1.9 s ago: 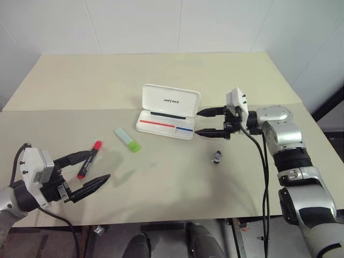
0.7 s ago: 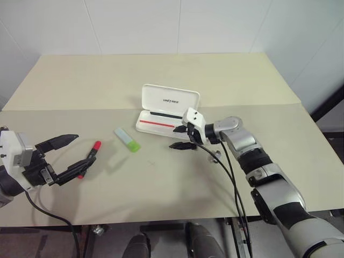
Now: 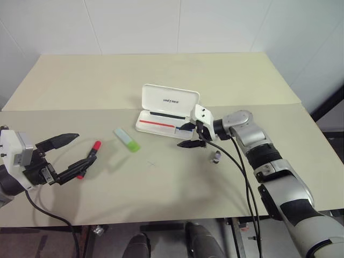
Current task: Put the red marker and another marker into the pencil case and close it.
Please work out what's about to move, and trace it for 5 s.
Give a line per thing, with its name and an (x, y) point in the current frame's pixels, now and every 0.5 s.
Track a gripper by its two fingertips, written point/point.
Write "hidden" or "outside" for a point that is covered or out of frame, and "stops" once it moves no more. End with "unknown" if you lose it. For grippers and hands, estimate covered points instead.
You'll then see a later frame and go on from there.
white pencil case: (168, 112) (168, 112) (168, 107) (168, 114) (166, 139) (167, 145) (168, 145) stops
left gripper: (79, 135)/(97, 157) (83, 134)/(100, 156) (85, 137)/(102, 160) (91, 137)/(106, 160) (93, 146)/(105, 170) (86, 152)/(97, 177) (88, 152)/(100, 176) (80, 146)/(99, 162) (79, 150)/(100, 157) (83, 155)/(101, 158) (88, 155)/(100, 158)
right gripper: (179, 128)/(177, 145) (178, 133)/(176, 148) (177, 131)/(175, 137) (184, 143)/(182, 148) (186, 163)/(186, 167) (186, 168)/(187, 173) (187, 161)/(190, 180) (191, 146)/(194, 170) (192, 141)/(194, 164) (192, 139)/(193, 162) (193, 137)/(194, 161)

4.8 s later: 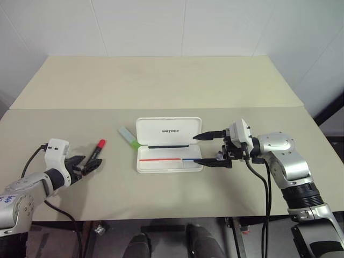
red and black marker: (94, 157) (92, 153) (111, 141) (142, 142) (173, 143) (176, 146) (177, 149) stops
left gripper: (85, 156)/(102, 160) (91, 152)/(96, 155) (109, 141)/(113, 144) (139, 140)/(141, 146) (168, 140)/(169, 147) (173, 132)/(177, 145) (176, 121)/(182, 142) (150, 120)/(158, 144) (110, 132)/(112, 156) (114, 128)/(114, 149) (122, 125)/(122, 145)
right gripper: (193, 138)/(193, 161) (195, 136)/(195, 159) (204, 133)/(203, 156) (210, 136)/(208, 158) (217, 139)/(213, 160) (218, 139)/(214, 159) (218, 138)/(214, 158) stops

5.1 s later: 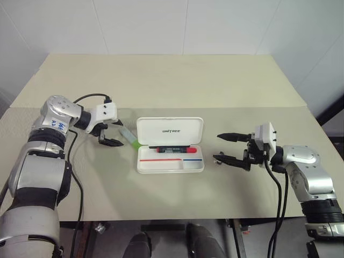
green-capped highlighter: (132, 139) (133, 138) (137, 139) (142, 140) stops
left gripper: (123, 125)/(124, 145) (127, 124)/(129, 143) (129, 126)/(131, 140) (130, 129)/(133, 137) (126, 128)/(128, 131) (112, 115)/(114, 117) (109, 104)/(110, 106) (113, 97)/(114, 99) (130, 107)/(131, 114) (139, 117)/(139, 132) (142, 125)/(141, 144)

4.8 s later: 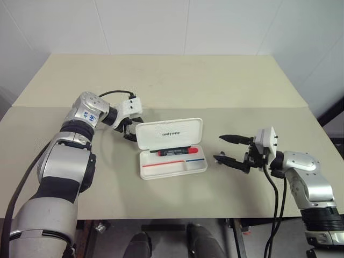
green-capped highlighter: (142, 140) (141, 140) (141, 140) (141, 140) (141, 138) (137, 133) (136, 127) (138, 124) (138, 124) (137, 123) (137, 117)
left gripper: (144, 122)/(142, 141) (139, 129)/(138, 149) (138, 129)/(136, 148) (138, 129)/(137, 148) (135, 133)/(137, 142) (132, 127)/(134, 136) (125, 117)/(129, 125) (120, 105)/(128, 118) (125, 110)/(135, 125) (125, 116)/(136, 128) (127, 119)/(133, 125)
right gripper: (219, 137)/(213, 156) (220, 138)/(214, 156) (227, 138)/(220, 157) (228, 137)/(223, 156) (229, 136)/(223, 156) (229, 136)/(223, 156) (225, 135)/(219, 154) (221, 133)/(216, 153) (225, 136)/(218, 156) stops

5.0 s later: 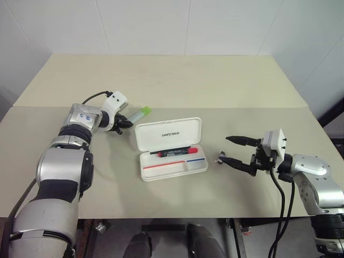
green-capped highlighter: (137, 117) (138, 117) (133, 101) (152, 87) (173, 107) (185, 134) (176, 152) (172, 165) (169, 167) stops
left gripper: (127, 119)/(133, 125) (127, 119)/(133, 125) (120, 103)/(126, 110) (138, 89)/(141, 99) (158, 109)/(160, 120) (169, 135)/(173, 146) (162, 151)/(165, 161) (158, 162)/(161, 173) (156, 163)/(158, 175) (157, 159)/(161, 177) (164, 146)/(170, 172)
right gripper: (226, 138)/(219, 157) (226, 138)/(219, 157) (225, 132)/(218, 151) (224, 130)/(218, 149) (228, 123)/(223, 144) (230, 128)/(226, 149) (234, 131)/(230, 152) (236, 134)/(233, 155) (236, 134)/(232, 154) (235, 135)/(230, 155) (231, 146)/(223, 161)

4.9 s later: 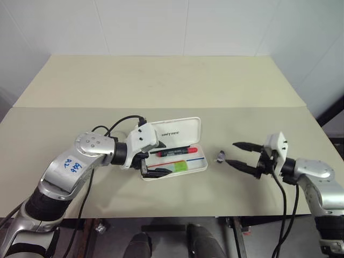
small purple-grey eraser: (220, 157) (220, 157) (222, 152) (212, 137) (201, 152) (198, 163) stops
left gripper: (166, 146)/(173, 171) (155, 146)/(158, 175) (146, 141)/(150, 170) (141, 136)/(147, 165) (134, 141)/(139, 170) (129, 143)/(135, 172) (125, 133)/(132, 161) (120, 111)/(124, 121) (129, 112)/(130, 114) (152, 114)/(153, 116) (157, 125)/(158, 127)
right gripper: (233, 144)/(225, 161) (225, 152)/(214, 162) (224, 149)/(217, 156) (216, 137)/(211, 142) (206, 149)/(204, 155) (199, 152)/(201, 167) (200, 141)/(202, 162) (207, 130)/(206, 151) (218, 125)/(216, 146) (230, 123)/(228, 143) (233, 119)/(231, 139)

